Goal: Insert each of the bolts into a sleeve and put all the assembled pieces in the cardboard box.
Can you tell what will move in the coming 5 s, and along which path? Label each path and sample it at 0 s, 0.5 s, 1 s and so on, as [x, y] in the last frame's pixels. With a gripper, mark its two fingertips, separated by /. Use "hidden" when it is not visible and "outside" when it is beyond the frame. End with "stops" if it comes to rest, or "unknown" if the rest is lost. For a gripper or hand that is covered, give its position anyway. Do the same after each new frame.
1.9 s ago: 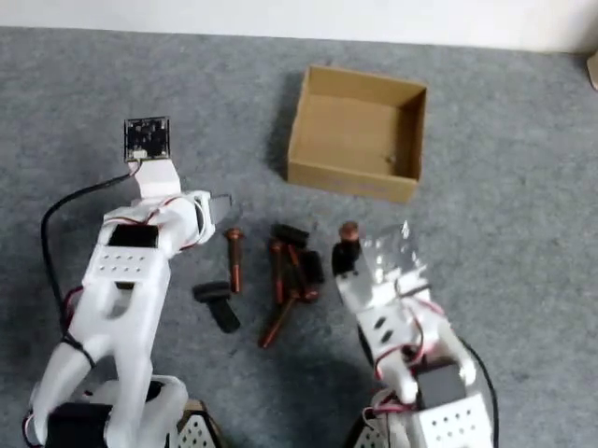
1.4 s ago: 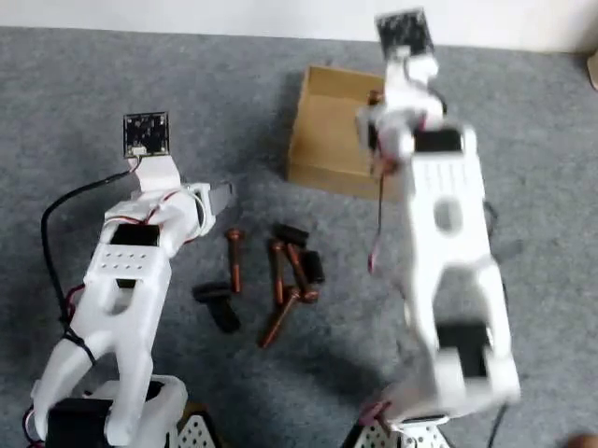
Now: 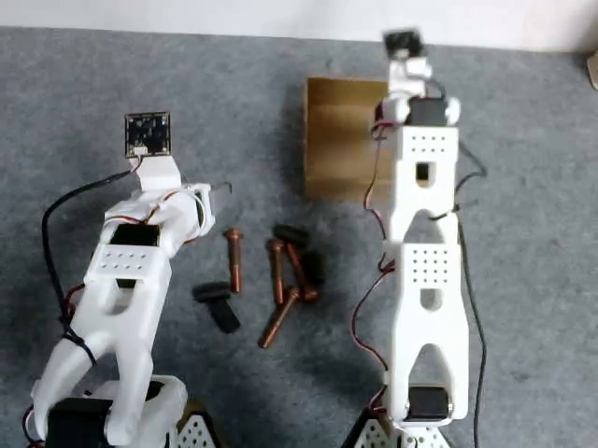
left gripper: [178, 194]/[230, 186] [178, 194]/[233, 187] [168, 189]/[226, 181] [188, 220]/[246, 218] [206, 245]/[264, 247] [215, 248]/[269, 250] [218, 259]/[266, 265] [194, 254]/[243, 253] [167, 254]/[216, 245] stops
right gripper: [394, 155]/[423, 155] [396, 107]/[435, 107] [396, 149]/[441, 147] [362, 220]/[401, 212] [335, 277]/[368, 265] [335, 278]/[369, 266] [338, 278]/[372, 266] [315, 273]/[346, 258] [296, 277]/[323, 260] [298, 271]/[325, 254] [299, 271]/[325, 256]

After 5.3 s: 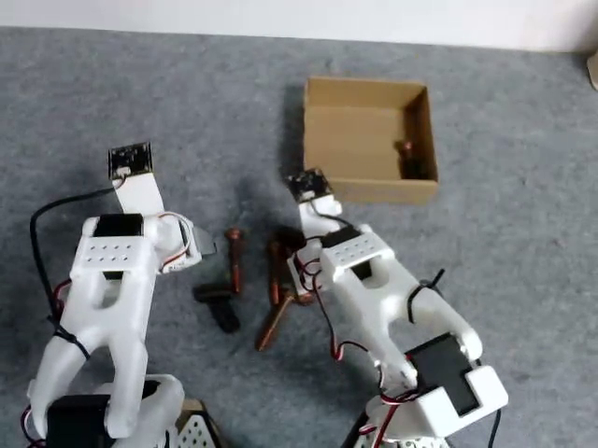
copper bolt: [235, 259] [235, 259] [235, 259] [235, 259] [235, 259] [225, 256] [210, 251] [211, 243] [224, 231] [237, 220] [245, 218]
black sleeve: hidden hidden hidden hidden hidden hidden [301, 265] [293, 270] [280, 280] [268, 289] [263, 291]
left gripper: [167, 254]/[216, 245] [167, 254]/[216, 245] [167, 254]/[216, 245] [195, 250]/[232, 245] [218, 249]/[239, 247] [218, 245]/[232, 245] [202, 239]/[217, 239] [205, 233]/[219, 234] [219, 228]/[234, 228] [233, 222]/[249, 222] [242, 223]/[259, 222]
right gripper: [301, 273]/[325, 260] [295, 274]/[313, 263] [295, 274]/[312, 263] [295, 274]/[312, 263] [295, 274]/[312, 263] [295, 274]/[312, 262] [295, 272]/[312, 261] [287, 276]/[304, 265] [274, 284]/[290, 272] [260, 291]/[276, 280] [256, 294]/[271, 282]

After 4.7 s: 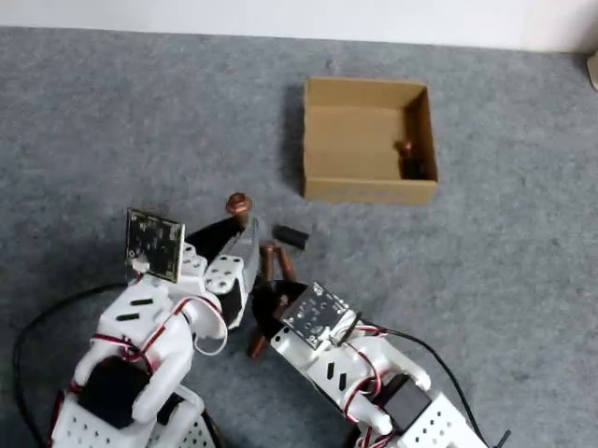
copper bolt: [242, 216] [247, 220] [237, 219] [237, 222] [244, 228] [254, 236] [272, 249] [284, 258] [285, 258] [302, 251] [344, 235]
black sleeve: [263, 292] [264, 291] [263, 283] [266, 278] [271, 278] [278, 276] [285, 273] [287, 272] [287, 272] [303, 265] [344, 249]
left gripper: [238, 220]/[255, 219] [245, 224]/[261, 223] [235, 223]/[253, 221] [235, 226]/[253, 224] [242, 232]/[260, 229] [252, 241]/[269, 238] [265, 251]/[292, 251] [269, 257]/[320, 274] [249, 243]/[309, 259] [223, 225]/[284, 225] [203, 217]/[262, 209]
right gripper: [255, 294]/[270, 283] [257, 293]/[272, 282] [257, 286]/[272, 276] [259, 281]/[275, 271] [264, 280]/[280, 270] [271, 278]/[288, 267] [279, 276]/[295, 264] [280, 275]/[298, 263] [280, 275]/[298, 263] [295, 267]/[314, 257] [332, 246]/[354, 242]

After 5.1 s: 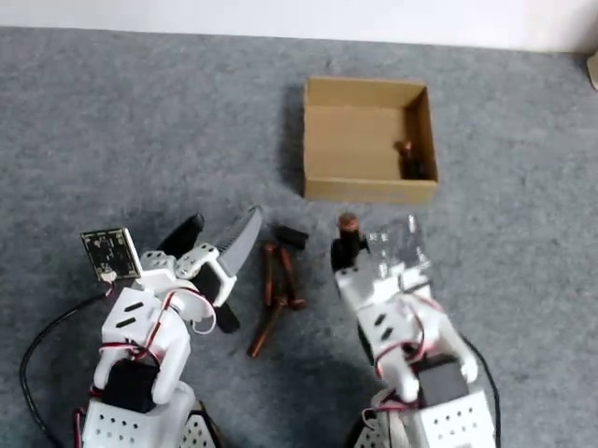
copper bolt: [349, 233] [374, 170] hidden [374, 146] stops
black sleeve: [349, 247] hidden hidden [387, 170] stops
left gripper: [200, 216]/[259, 207] [199, 216]/[258, 207] [199, 216]/[258, 206] [199, 216]/[258, 206] [199, 216]/[258, 206] [198, 217]/[258, 209] [192, 230]/[257, 226] [186, 242]/[257, 243] [181, 255]/[256, 261] [185, 270]/[257, 282] [178, 278]/[228, 305]
right gripper: [337, 244]/[360, 240] [365, 179]/[385, 177] [377, 160]/[397, 159] [376, 164]/[400, 162] [377, 163]/[407, 161] [384, 168]/[418, 166] [388, 199]/[425, 196] [391, 230]/[433, 226] [393, 258]/[438, 253] [382, 267]/[425, 263] [375, 269]/[417, 265]

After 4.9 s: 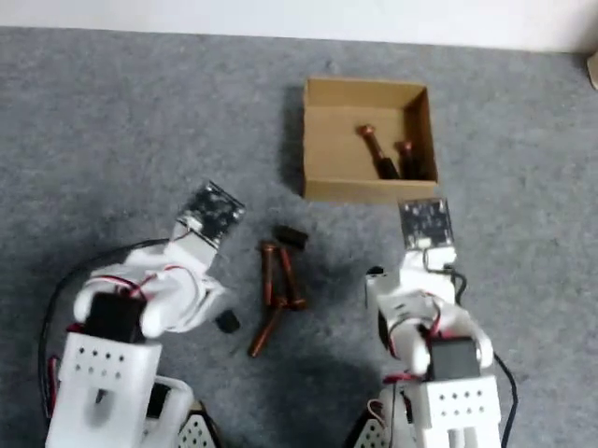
left gripper: [179, 275]/[232, 301] [172, 287]/[212, 324] [169, 282]/[217, 300] [122, 259]/[174, 255] [91, 256]/[142, 242] [75, 261]/[124, 243] [75, 261]/[125, 243] [75, 261]/[124, 243] [75, 261]/[123, 243] [119, 258]/[171, 245] [166, 254]/[223, 247]
right gripper: [375, 269]/[418, 265] [375, 268]/[417, 264] [330, 293]/[363, 274] [267, 335]/[289, 307] [226, 335]/[246, 308] [200, 321]/[221, 296] [205, 321]/[227, 298] [210, 319]/[229, 302] [215, 317]/[232, 305] [269, 294]/[286, 285] [326, 269]/[344, 263]

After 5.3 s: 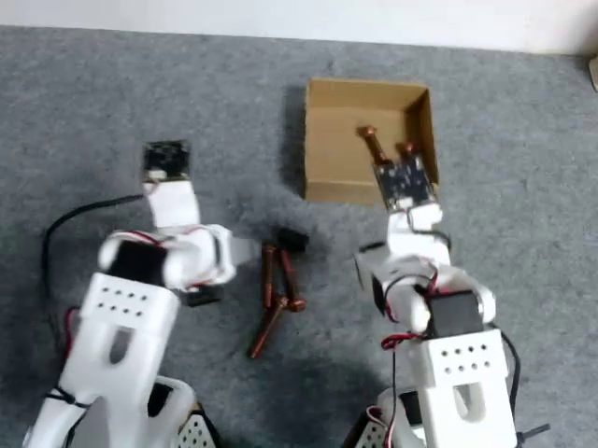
copper bolt: [268, 273] [268, 273] [268, 273] [268, 273] [268, 273] [268, 273] [268, 273] [261, 256] [254, 239] [247, 222] [226, 201]
black sleeve: [373, 250] [373, 271] [371, 277] [371, 277] [371, 279] [371, 280] [371, 282] [353, 280] [335, 278] [317, 275] [273, 267]
left gripper: [198, 252]/[257, 248] [245, 276]/[283, 274] [256, 271]/[297, 271] [255, 258]/[294, 253] [257, 259]/[288, 255] [259, 259]/[281, 257] [261, 260]/[275, 259] [253, 245]/[268, 245] [245, 229]/[261, 230] [237, 213]/[254, 215] [221, 197]/[239, 196]
right gripper: [363, 253]/[383, 248] [363, 273]/[383, 269] [362, 279]/[381, 274] [362, 279]/[381, 274] [362, 281]/[381, 276] [362, 282]/[381, 278] [362, 284]/[381, 279] [344, 282]/[363, 275] [327, 279]/[344, 271] [309, 277]/[326, 267] [264, 267]/[281, 256]

